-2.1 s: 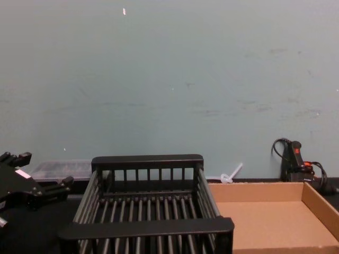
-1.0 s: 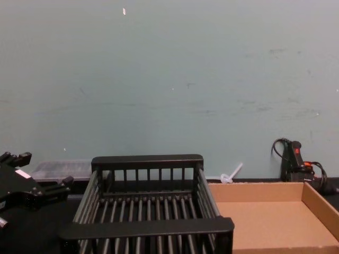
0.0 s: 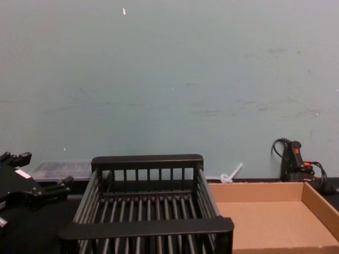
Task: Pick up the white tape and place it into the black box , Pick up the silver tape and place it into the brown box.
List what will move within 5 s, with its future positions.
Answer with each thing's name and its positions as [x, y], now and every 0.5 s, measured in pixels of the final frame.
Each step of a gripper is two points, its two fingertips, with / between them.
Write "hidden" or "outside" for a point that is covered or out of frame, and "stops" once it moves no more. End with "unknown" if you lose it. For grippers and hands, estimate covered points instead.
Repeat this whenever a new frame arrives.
white tape roll: hidden [303, 233] [270, 198] [236, 192] [207, 188] [180, 184] [177, 188] [170, 197] [164, 204] stops
right gripper: outside [315, 215]/[322, 209] [279, 180]/[285, 174] [246, 173]/[253, 168] [217, 169]/[223, 164] [191, 166]/[196, 161] [184, 166]/[192, 161] [179, 170]/[196, 157] [174, 174]/[202, 153] [178, 172]/[210, 149] [202, 169]/[234, 147]

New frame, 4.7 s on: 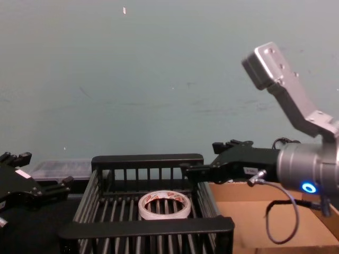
right gripper: [182, 169]/[215, 147] [215, 177]/[248, 155] [243, 218]/[276, 195] [249, 253]/[281, 234] outside outside outside outside outside outside outside

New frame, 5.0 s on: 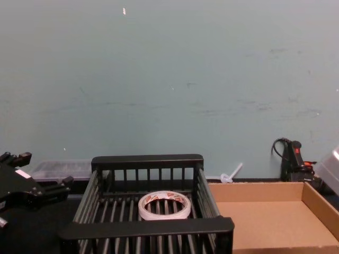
silver tape roll: hidden hidden hidden [275, 213] [276, 207] [276, 201] [277, 201] [277, 213] [277, 225] stops
right gripper: outside outside outside [277, 200]/[285, 195] [277, 195]/[285, 190] [278, 189]/[285, 185] [276, 187]/[288, 182] [271, 189]/[293, 179] [265, 191]/[299, 177] [269, 190]/[309, 175] [276, 189]/[320, 173]

